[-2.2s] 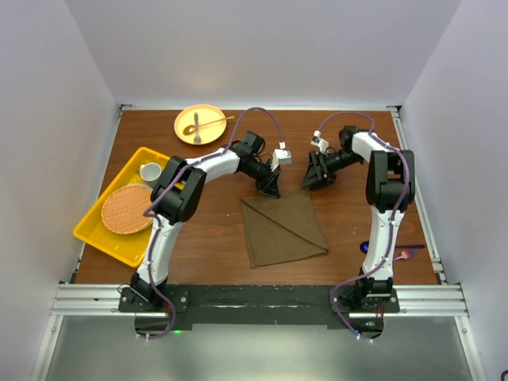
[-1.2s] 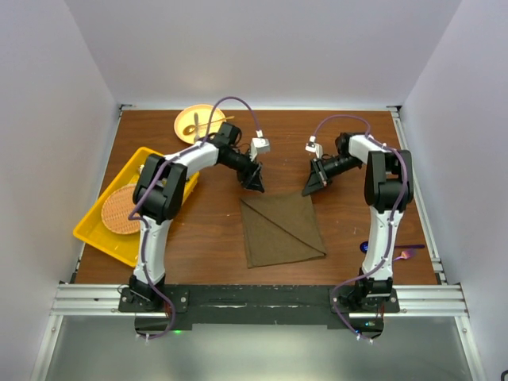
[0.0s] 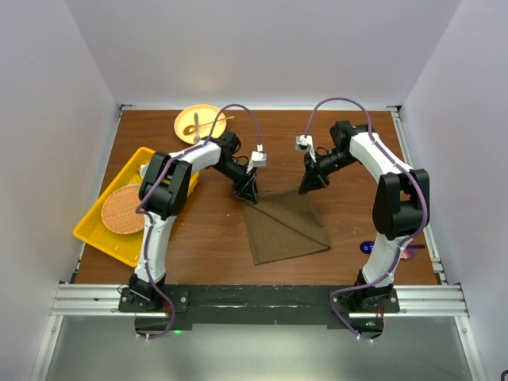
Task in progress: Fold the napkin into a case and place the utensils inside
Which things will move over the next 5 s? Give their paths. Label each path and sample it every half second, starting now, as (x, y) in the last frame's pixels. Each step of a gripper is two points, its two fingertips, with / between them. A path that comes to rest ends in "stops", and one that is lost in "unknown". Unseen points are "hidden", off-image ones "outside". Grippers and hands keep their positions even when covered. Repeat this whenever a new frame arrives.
brown cloth napkin: (285, 225) (285, 226) (287, 196) (288, 161) (286, 175) (285, 194) (285, 199) stops
robot's left gripper: (258, 196)/(257, 201) (251, 200)/(251, 201) (252, 186)/(252, 186) (253, 122)/(253, 122) (248, 197)/(248, 197) (247, 209)/(247, 209) (235, 206)/(233, 221) (252, 197)/(252, 203) (248, 211)/(249, 212) (245, 212)/(245, 216) (240, 217)/(239, 221)
robot's right gripper: (299, 191)/(299, 191) (299, 193)/(299, 192) (305, 175)/(305, 175) (314, 127)/(314, 127) (304, 214)/(304, 214) (303, 229)/(303, 228) (317, 239)/(309, 216) (316, 192)/(320, 180) (318, 183)/(325, 184) (319, 184)/(320, 185) (320, 185)/(321, 185)

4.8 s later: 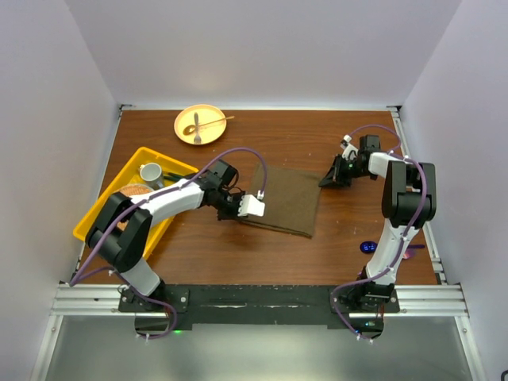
brown cloth napkin: (283, 200) (283, 200) (283, 200) (282, 201) (281, 203) (282, 202) (282, 202) (281, 202) (279, 208) (278, 213) (278, 213)
robot's left gripper: (241, 215)/(240, 219) (242, 216)/(240, 221) (243, 216)/(243, 216) (242, 218)/(242, 218) (242, 229)/(242, 229) (248, 197)/(247, 205) (266, 215)/(266, 218) (262, 223)/(261, 226) (259, 225)/(258, 228) (257, 197)/(258, 211) (270, 203)/(273, 206)
robot's right gripper: (320, 185)/(320, 185) (320, 185)/(321, 186) (319, 184)/(321, 186) (317, 182)/(322, 186) (317, 182)/(320, 185) (317, 191)/(318, 192) (323, 174)/(332, 181) (312, 172)/(317, 180) (314, 184)/(314, 184) (314, 180)/(325, 188) (284, 196)/(291, 207)

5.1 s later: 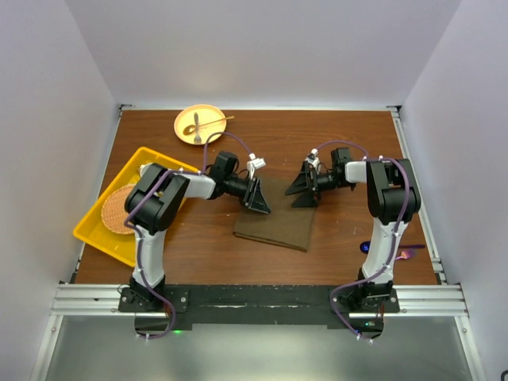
robot's left gripper: (268, 209)/(270, 210) (259, 214)/(260, 214) (259, 216)/(260, 218) (268, 217)/(269, 219) (263, 226)/(263, 228) (263, 226)/(263, 228) (263, 226)/(263, 228) (265, 214)/(266, 218) (305, 201)/(305, 204) (306, 207)/(307, 209) (299, 201)/(300, 205)
robot's right gripper: (286, 193)/(292, 205) (299, 182)/(303, 196) (304, 181)/(307, 188) (298, 196)/(300, 198) (319, 175)/(325, 178) (314, 185)/(321, 190) (314, 189)/(314, 189) (309, 188)/(309, 188) (309, 187)/(309, 187) (308, 187)/(308, 187) (305, 195)/(305, 195)

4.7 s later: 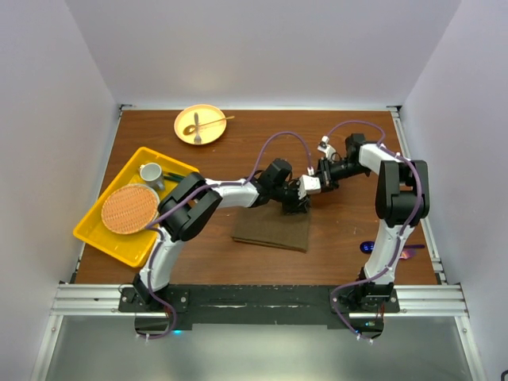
robot's left gripper: (306, 206)/(307, 210) (279, 214)/(280, 215) (265, 220)/(265, 220) (265, 219)/(265, 219) (247, 185)/(252, 194) (258, 173)/(257, 181) (262, 174)/(260, 180) (258, 182)/(258, 185) (257, 182)/(257, 182) (254, 206)/(254, 206) (253, 205)/(253, 205)
robot's right gripper: (306, 193)/(306, 193) (305, 193)/(305, 193) (302, 202)/(302, 202) (301, 220)/(302, 220) (306, 215)/(306, 215) (308, 212)/(308, 212) (308, 212)/(308, 212) (308, 212)/(308, 212) (309, 205)/(309, 205) (312, 221)/(312, 221) (313, 215)/(313, 215)

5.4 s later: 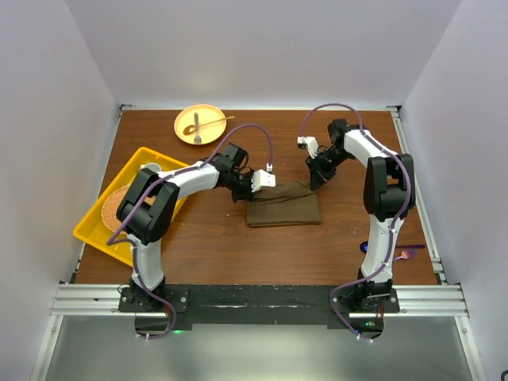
robot's left gripper: (252, 199)/(252, 199) (251, 198)/(251, 198) (243, 189)/(244, 193) (263, 183)/(263, 187) (260, 193)/(260, 193) (260, 193)/(260, 193) (260, 193)/(260, 193) (258, 192)/(259, 195) (278, 175)/(281, 177) (283, 189)/(289, 187) (257, 185)/(262, 182)
robot's right gripper: (313, 189)/(313, 188) (311, 207)/(312, 207) (311, 208)/(311, 208) (311, 200)/(311, 200) (309, 193)/(311, 190) (312, 178)/(316, 177) (310, 194)/(312, 194) (310, 204)/(312, 204) stops

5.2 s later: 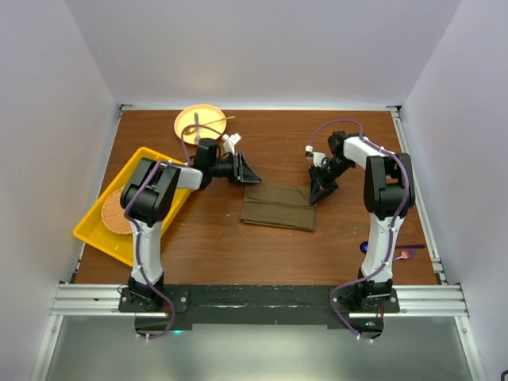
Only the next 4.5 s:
robot's left gripper: (259, 181)/(261, 180) (304, 182)/(304, 182) (305, 185)/(305, 185) (303, 187)/(303, 187) (302, 187)/(302, 187) (302, 187)/(302, 187) (285, 189)/(287, 189) (264, 195)/(266, 194) (287, 201)/(288, 201) (280, 198)/(284, 204)
robot's right gripper: (312, 203)/(313, 203) (312, 203)/(312, 203) (312, 202)/(312, 202) (312, 200)/(313, 199) (306, 172)/(308, 173) (305, 197)/(306, 198) stops

